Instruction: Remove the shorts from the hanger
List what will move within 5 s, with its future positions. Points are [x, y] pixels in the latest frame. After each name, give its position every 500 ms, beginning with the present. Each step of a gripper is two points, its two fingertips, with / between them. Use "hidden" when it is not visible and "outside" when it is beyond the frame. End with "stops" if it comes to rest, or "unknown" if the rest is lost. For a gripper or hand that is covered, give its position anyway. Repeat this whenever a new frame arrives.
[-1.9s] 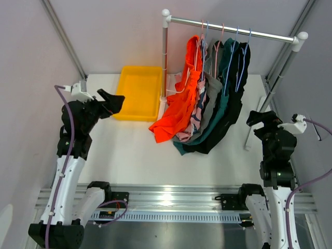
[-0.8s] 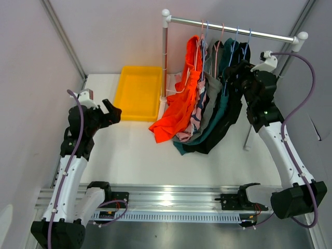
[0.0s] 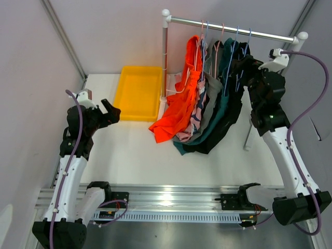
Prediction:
black shorts: [226, 106] [226, 106] [227, 106] [229, 106] [236, 100] [239, 100] [239, 101] [231, 115] [232, 124] [234, 125] [231, 135]
blue wire hanger: [242, 62] [242, 62] [244, 62] [246, 62] [257, 62] [261, 66] [262, 68] [256, 79] [260, 95] [266, 81] [262, 95]
robot's left gripper: [103, 115]/[119, 110] [103, 115]/[119, 110] [103, 116]/[120, 111] [141, 109]/[157, 114] [211, 127]/[221, 145] [229, 120]/[241, 139] [238, 134]/[238, 134] [224, 169]/[224, 169] [240, 145]/[240, 145] [225, 137]/[225, 137] [220, 159]/[220, 159]
robot's right gripper: [233, 61]/[252, 67] [237, 61]/[249, 66] [242, 66]/[243, 67] [245, 66]/[245, 66] [256, 63]/[256, 63] [261, 70]/[261, 70] [259, 72]/[259, 72] [261, 70]/[261, 70] [263, 84]/[263, 84] [277, 74]/[277, 74] [261, 75]/[261, 75]

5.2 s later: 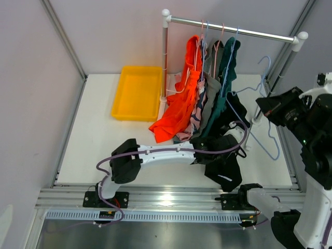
black shorts: [228, 143] [227, 144] [186, 142] [131, 91] [140, 74] [145, 93] [143, 101] stops
teal shorts: [214, 101] [214, 101] [214, 102] [214, 103] [214, 103] [214, 103] [214, 103] [214, 103] [215, 102] [218, 101] [223, 99]
blue wire hanger: [257, 110] [260, 108] [258, 73] [258, 71] [258, 73] [254, 72] [256, 72] [257, 73] [256, 74] [257, 74] [261, 73]
blue wire hanger: [229, 63] [230, 63] [230, 62] [230, 62] [230, 62] [230, 62] [230, 62] [230, 62] [233, 61] [238, 60] [248, 63]
robot's left gripper: [224, 153]/[224, 153] [215, 161]/[215, 161] [177, 120]/[177, 120] [129, 45]/[129, 45] [132, 33]/[132, 33] [130, 63]/[149, 63] [121, 89]/[141, 88] [115, 102]/[135, 103] [115, 106]/[135, 107] [142, 102]/[160, 110] [205, 117]/[215, 135]
robot's right gripper: [258, 98]/[258, 98] [263, 98]/[263, 98] [265, 54]/[265, 54] [260, 68]/[260, 68] [250, 80]/[265, 92] [262, 76]/[279, 89] [248, 53]/[262, 63] [228, 56]/[238, 63] [224, 66]/[224, 66] [231, 61]/[231, 61] [242, 61]/[242, 61]

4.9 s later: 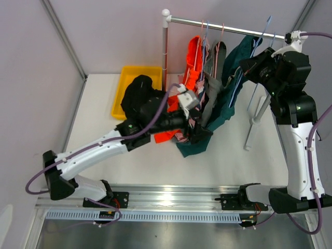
teal shorts: [223, 99] [225, 101] [226, 102] [224, 116] [216, 133] [207, 137] [135, 133] [128, 86] [136, 95] [138, 101] [138, 101]
pink patterned shorts: [196, 100] [196, 100] [196, 100] [196, 100] [196, 100] [195, 100] [188, 96] [193, 97] stops
blue wire hanger: [248, 63] [250, 63] [250, 64] [254, 71] [256, 95] [253, 67] [254, 63] [249, 73] [241, 71] stops
robot's left gripper: [202, 115]/[213, 132] [220, 122]/[230, 141] [227, 130]/[227, 130] [212, 159]/[212, 159] [232, 108]/[232, 108] [202, 139]/[202, 139] [129, 63]/[129, 63] [128, 29]/[128, 29] [130, 48]/[148, 47] [121, 71]/[141, 70] [112, 103]/[133, 103]
robot's right gripper: [242, 61]/[242, 61] [243, 62]/[243, 62] [244, 62]/[244, 62] [251, 61]/[251, 61] [249, 84]/[249, 84] [246, 59]/[246, 59] [249, 52]/[249, 52] [243, 71]/[244, 71] [235, 74]/[246, 86] [233, 52]/[244, 60] [217, 56]/[224, 62]

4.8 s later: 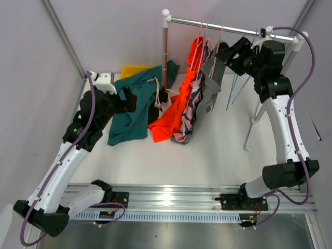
grey shorts: [207, 92] [207, 92] [208, 92] [215, 87] [222, 90] [224, 92] [223, 100] [217, 105] [211, 122] [196, 151] [161, 119]
pink patterned shorts: [193, 97] [193, 97] [194, 97] [197, 96] [198, 95] [198, 95] [199, 94] [197, 93] [197, 93] [198, 91] [195, 96]
blue wire hanger: [253, 70] [261, 74] [258, 68] [254, 70] [261, 73] [263, 74] [260, 74] [260, 73] [259, 72] [262, 73] [262, 73]
blue wire hanger: [240, 71] [241, 72] [233, 69] [235, 70] [240, 71] [244, 72] [252, 73] [252, 72] [250, 72] stops
pink wire hanger: [215, 56] [216, 56] [217, 55] [228, 47] [234, 48] [237, 50] [238, 59] [240, 62] [244, 69] [243, 65] [239, 65]
robot's left gripper: [116, 96]/[136, 96] [111, 108]/[131, 109] [115, 111]/[134, 112] [157, 99]/[171, 111] [208, 112]/[217, 128] [221, 115]/[225, 123] [213, 135]/[213, 135] [209, 153]/[209, 153] [222, 105]/[222, 105] [204, 145]/[204, 145] [156, 98]/[156, 98]
robot's right gripper: [216, 55]/[225, 62] [212, 56]/[218, 61] [212, 61]/[212, 61] [223, 51]/[223, 51] [229, 55]/[229, 55] [230, 58]/[230, 58] [234, 61]/[234, 61] [236, 56]/[236, 56] [243, 70]/[243, 70] [242, 56]/[242, 56] [240, 60]/[240, 60]

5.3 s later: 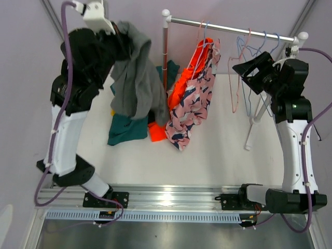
grey shorts: [137, 80] [137, 75] [136, 89] stops
pink patterned shorts: [193, 103] [191, 105] [191, 105] [191, 105] [192, 105] [194, 104] [201, 103] [203, 107] [205, 112] [208, 116] [207, 121]
orange shorts: [181, 93] [181, 93] [181, 93] [181, 93] [181, 93] [181, 93] [183, 92] [186, 90] stops
blue wire hanger: [260, 72] [263, 72] [258, 73] [254, 71] [252, 69] [252, 66] [251, 70] [256, 72] [262, 73] stops
blue wire hanger: [250, 72] [254, 71] [249, 72] [246, 71] [243, 68] [242, 66] [243, 69] [248, 71] [253, 71] [252, 70] [250, 70]
pink wire hanger: [239, 71] [240, 58] [231, 69] [231, 66] [231, 64] [232, 63] [232, 64] [238, 68] [241, 71] [241, 69] [244, 70]
blue wire hanger: [201, 51] [201, 51] [201, 51] [201, 51] [201, 51] [207, 48] [217, 42] [221, 42] [225, 45] [223, 60] [222, 72]
robot's left gripper: [127, 36]/[127, 36] [124, 45]/[128, 44] [135, 88]/[153, 89] [126, 96]/[146, 97] [123, 105]/[142, 107] [141, 102]/[158, 109] [185, 103]/[195, 118] [203, 120]/[203, 120] [192, 140]/[192, 140] [203, 140]/[203, 140] [198, 97]/[198, 97]
robot's right gripper: [234, 67]/[243, 78] [231, 78]/[242, 89] [219, 52]/[230, 60] [194, 55]/[205, 61] [193, 61]/[195, 62] [198, 55]/[199, 55] [208, 50]/[208, 50] [209, 51]/[209, 51] [217, 48]/[217, 48] [217, 49]/[217, 49] [218, 71]/[218, 71]

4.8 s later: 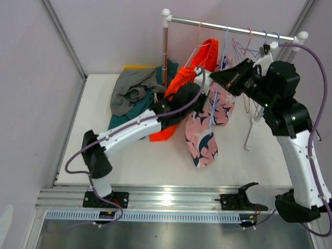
pink patterned shorts: [209, 117] [203, 127] [151, 140] [131, 98] [132, 107] stops
orange shorts: [188, 90] [189, 89] [191, 87] [188, 90] [188, 91] [188, 91] [187, 91] [186, 91] [187, 89] [189, 83] [186, 86]
blue wire hanger: [259, 72] [262, 74] [254, 72] [254, 70] [253, 69] [255, 70] [256, 70] [258, 71] stops
blue wire hanger: [250, 70] [251, 71] [246, 71] [243, 69] [242, 68] [245, 70] [247, 69] [246, 69] [247, 69] stops
pink wire hanger: [244, 70] [244, 70] [230, 66] [232, 67] [229, 67] [230, 66] [232, 66] [231, 65] [232, 65] stops
blue wire hanger: [219, 79] [228, 60] [222, 59] [219, 63] [215, 66] [211, 64] [213, 62] [211, 59] [210, 58] [205, 63] [209, 65]
pink wire hanger: [197, 47] [197, 47] [197, 47] [197, 47] [197, 47] [197, 47] [197, 46] [195, 46] [191, 45] [192, 36] [194, 35]
robot's left gripper: [205, 100]/[205, 100] [192, 124]/[192, 124] [135, 77]/[135, 77] [115, 25]/[115, 25] [131, 83]/[147, 82] [122, 97]/[141, 96] [129, 108]/[146, 110] [130, 108]/[147, 111] [132, 111]/[148, 114] [152, 113]/[167, 121] [167, 102]/[181, 110]
robot's right gripper: [212, 74]/[212, 74] [222, 55]/[222, 55] [216, 54]/[216, 54] [214, 65]/[223, 77] [206, 53]/[214, 61] [187, 48]/[196, 56] [181, 52]/[191, 59] [181, 56]/[191, 62] [181, 61]/[181, 61] [181, 55]/[181, 55] [183, 56]/[183, 56]

